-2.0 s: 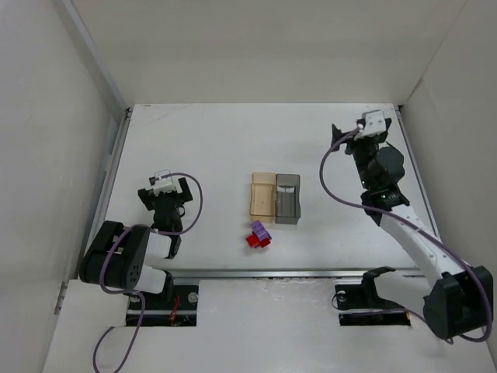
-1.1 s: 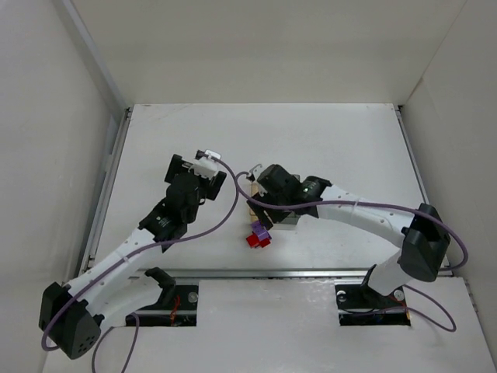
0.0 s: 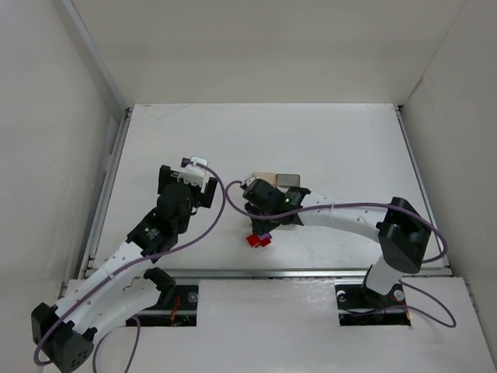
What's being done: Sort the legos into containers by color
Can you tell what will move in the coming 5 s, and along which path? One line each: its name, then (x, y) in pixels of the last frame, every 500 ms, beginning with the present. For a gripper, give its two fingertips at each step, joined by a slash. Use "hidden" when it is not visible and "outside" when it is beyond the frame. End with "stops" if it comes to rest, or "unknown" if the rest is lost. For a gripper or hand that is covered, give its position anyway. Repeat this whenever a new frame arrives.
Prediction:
small purple lego brick: hidden hidden hidden hidden (252, 174) (254, 181) (258, 192) (258, 204) stops
long purple lego brick: (262, 234) hidden hidden hidden hidden hidden hidden (251, 160) (265, 156) (269, 155) (272, 168)
red lego brick: (253, 240) (240, 213) (241, 204) (241, 203) (237, 203) (234, 201) (232, 197) (236, 171) (246, 162) (250, 160) (252, 173)
red lego brick: (264, 242) (249, 216) (246, 204) (247, 203) (243, 203) (240, 201) (237, 197) (243, 168) (256, 157) (260, 157) (264, 170)
robot's left gripper: (174, 175)/(206, 183) (208, 182)/(228, 208) (229, 191)/(238, 212) (234, 193)/(239, 204) (232, 193)/(236, 202) (224, 203)/(229, 211) (224, 194)/(230, 201) (231, 171)/(238, 176) (249, 161)/(256, 166) (252, 159)/(259, 165) (256, 168)/(259, 179)
robot's right gripper: (257, 230)/(262, 227) (242, 205)/(251, 200) (237, 191)/(247, 188) (239, 192)/(249, 188) (237, 191)/(246, 187) (256, 168)/(265, 168) (250, 187)/(269, 185) (259, 188)/(277, 174) (249, 174)/(269, 157) (254, 176)/(274, 155) (273, 178)/(278, 148)

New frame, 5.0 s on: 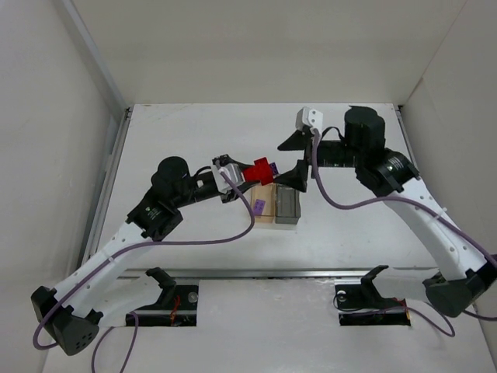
long purple lego brick: (273, 169) (270, 166) (268, 162) (267, 159) (265, 156) hidden hidden hidden hidden hidden (290, 172)
red lego brick: (252, 173) (250, 172) (248, 170) (247, 168) (248, 165) (255, 163) (287, 194) (285, 200) stops
red lego brick: (264, 171) (261, 168) (259, 164) (258, 162) (259, 158) (269, 157) (314, 141) (318, 150) (296, 163) (288, 169) (282, 171)
robot's left gripper: (256, 168)/(259, 179) (254, 165)/(257, 176) (252, 161)/(256, 171) (250, 161)/(254, 171) (249, 160)/(253, 170) (257, 157)/(262, 168) (281, 190)/(284, 198) (287, 181)/(292, 203) (280, 153)/(287, 183) (289, 160)/(289, 193) (288, 162)/(289, 189)
robot's right gripper: (273, 178)/(278, 148) (271, 181)/(271, 158) (260, 175)/(264, 157) (259, 175)/(264, 161) (258, 172)/(261, 164) (265, 168)/(271, 167) (308, 148)/(319, 149) (313, 158)/(325, 157) (297, 174)/(306, 168) (288, 182)/(295, 175) (282, 185)/(290, 178)

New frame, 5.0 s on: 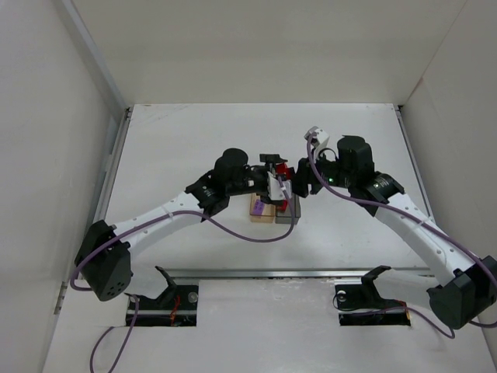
long purple lego brick: (290, 172) (290, 171) (286, 174) (288, 180) (290, 182) (288, 183) (278, 183) (264, 185) stops
red lego brick: (282, 171) (281, 170) (278, 173) (280, 180) (282, 182) (279, 182) (271, 176) (262, 160) (264, 161) (275, 173) (286, 188)
robot's left gripper: (287, 163)/(289, 187) (285, 162)/(288, 185) (280, 164)/(283, 186) (286, 172)/(286, 195) (288, 174)/(287, 197) (286, 176)/(285, 198) (275, 163)/(278, 185) (263, 152)/(270, 173) (261, 149)/(268, 169) (283, 166)/(288, 183) (290, 167)/(293, 194)
robot's right gripper: (282, 185)/(290, 178) (283, 184)/(291, 177) (293, 185)/(304, 168) (296, 191)/(303, 168) (284, 193)/(287, 172) (282, 191)/(284, 179) (274, 194)/(275, 183) (267, 185)/(269, 176) (262, 189)/(268, 167) (301, 139)/(326, 127) (317, 146)/(344, 138)

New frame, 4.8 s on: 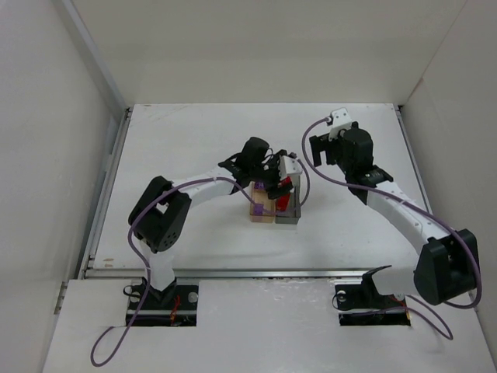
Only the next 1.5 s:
red lego brick: (285, 183) (288, 195) stops
robot's left gripper: (288, 173)/(291, 192) (279, 154)/(288, 180) (146, 146)/(176, 143) (140, 161)/(169, 156)
robot's right gripper: (313, 148)/(339, 139) (327, 139)/(355, 137) (367, 108)/(393, 120) (371, 101)/(397, 114)

